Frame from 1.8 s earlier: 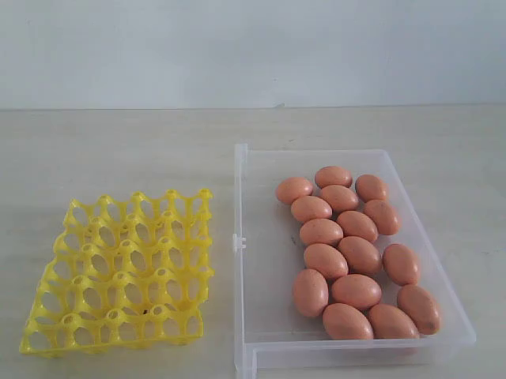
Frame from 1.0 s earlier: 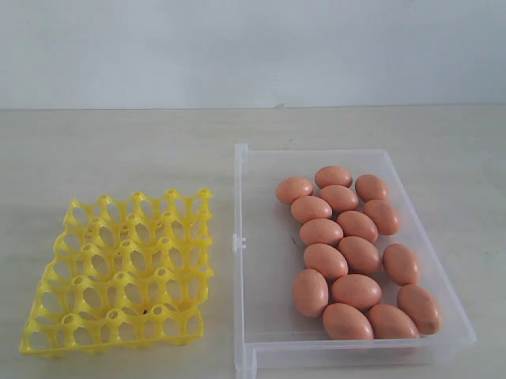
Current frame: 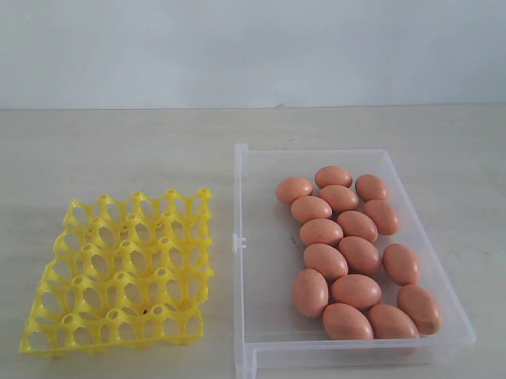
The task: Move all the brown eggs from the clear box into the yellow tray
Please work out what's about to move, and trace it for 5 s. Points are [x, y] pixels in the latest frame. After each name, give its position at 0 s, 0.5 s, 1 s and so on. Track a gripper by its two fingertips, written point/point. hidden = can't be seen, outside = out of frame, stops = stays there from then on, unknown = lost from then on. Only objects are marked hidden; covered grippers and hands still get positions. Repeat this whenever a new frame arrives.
brown egg: [326, 261] [326, 261] [326, 261] [326, 261] [326, 261] [326, 261] [326, 261] [326, 261] [327, 263] [327, 264] [318, 243]
robot's right gripper: outside outside outside [344, 221]/[344, 221] [330, 77]/[330, 77] [377, 72]/[377, 72] [335, 277]/[353, 242] [337, 287]/[348, 252] [321, 277]/[332, 243] [310, 284]/[321, 256] [279, 258]/[297, 237]

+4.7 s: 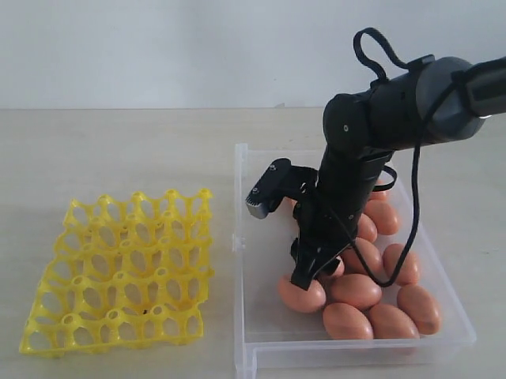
brown egg: [326, 264] [314, 229] [301, 194] [284, 168] [150, 149] [82, 167] [80, 182] [77, 198] hidden hidden [96, 205]
brown egg: [302, 293] [309, 285] [315, 278] [320, 274] stops
robot's right gripper: [305, 279]/[317, 254] [265, 236]/[287, 220] [293, 209]/[319, 201] [260, 172]/[286, 163] [122, 156]/[151, 143] [58, 168]/[88, 159] [49, 187]/[82, 178] [57, 200]/[88, 193] [63, 203]/[96, 197] [64, 199]/[106, 191] [67, 186]/[109, 175]

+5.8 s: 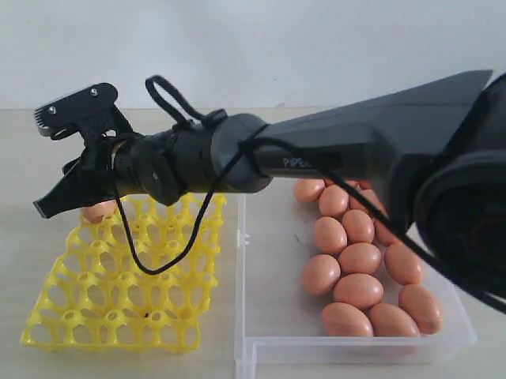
brown egg: [330, 235] [330, 235] [330, 235] [330, 235] [330, 235] [330, 235] [330, 235] [329, 234] [327, 236] [322, 229] [310, 206]
robot's right gripper: [73, 182]/[96, 168] [173, 154]/[173, 154] [262, 180]/[262, 180] [255, 223]/[255, 223] [292, 117]/[292, 117] [289, 70]/[289, 70] [365, 193]/[384, 175] [314, 239]/[332, 228] [308, 235]/[338, 216] [310, 250]/[336, 235] [291, 204]/[315, 195]

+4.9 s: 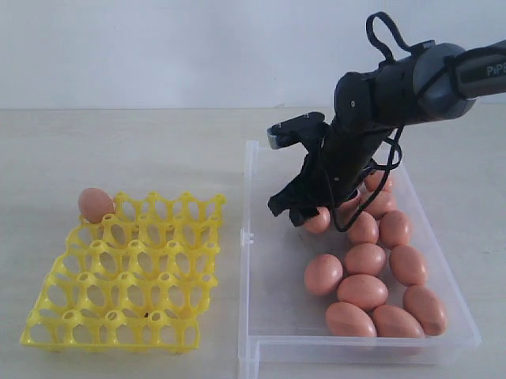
brown egg: [96, 205] [96, 205] [96, 205] [96, 205] [95, 204] [101, 197] [107, 192] stops
brown egg: [315, 217] [327, 170] [241, 169] [155, 169] [127, 186] [125, 194] [132, 190] [136, 192] [141, 193] stops
brown egg: hidden [300, 183] hidden hidden hidden hidden hidden hidden [317, 191] stops
robot's right gripper: [296, 220]/[319, 209] [305, 167]/[332, 165] [182, 145]/[206, 127] [119, 174]/[143, 157] [98, 204]/[120, 185] [107, 203]/[130, 185] [123, 189]/[146, 173] [123, 189]/[150, 172] [109, 145]/[148, 120] [207, 139]/[234, 123] [310, 173]/[314, 170]

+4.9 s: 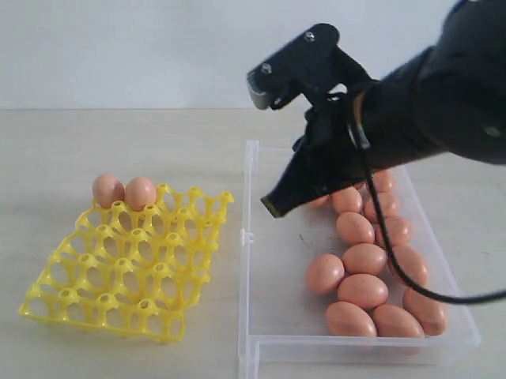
brown egg: [364, 260] [364, 260] [364, 260] [364, 260] [364, 260] [364, 260] [364, 260] [365, 263] [371, 266] [375, 267] [377, 273]
brown egg: [325, 274] [325, 274] [325, 274] [325, 274] [325, 274] [325, 274] [325, 274] [323, 274] [324, 273] [303, 267] [309, 268]
robot's right gripper: [299, 163]/[303, 160] [297, 213]/[300, 209] [404, 160]/[408, 159] [403, 213]/[406, 212] [321, 171]/[321, 171] [345, 147]/[350, 146] [361, 250]/[378, 226] [356, 269]/[359, 243] [354, 272]/[357, 241] [333, 258]/[371, 239] [346, 274]/[390, 260]

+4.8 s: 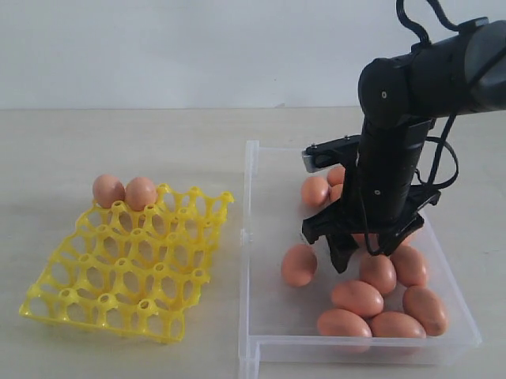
brown egg: [377, 273] [377, 273] [383, 280] [391, 276] [372, 238] [352, 201] [307, 173] [195, 142] [166, 157] [162, 182] [163, 187]
brown egg: [299, 265] [324, 273] [323, 266] [326, 246] [330, 253] [334, 261] [375, 264] [386, 265] stops
brown egg: [357, 298] [361, 302] [369, 311] [381, 309] [374, 300] [367, 292] [377, 302] stops
brown egg: [315, 191] [315, 192] [318, 193] [315, 193] [299, 187] [282, 181] [274, 184] [309, 182] stops
clear plastic box: [352, 258] [352, 258] [357, 261] [362, 260] stops
robot's right gripper: [339, 266]/[381, 251] [351, 280]/[398, 267] [359, 288]/[406, 274] [367, 280]/[397, 264] [330, 255]/[358, 242] [329, 206]/[358, 201] [296, 197]/[323, 184] [160, 129]/[185, 126] [156, 162]/[180, 159] [147, 188]/[173, 182] [150, 188]/[176, 181]

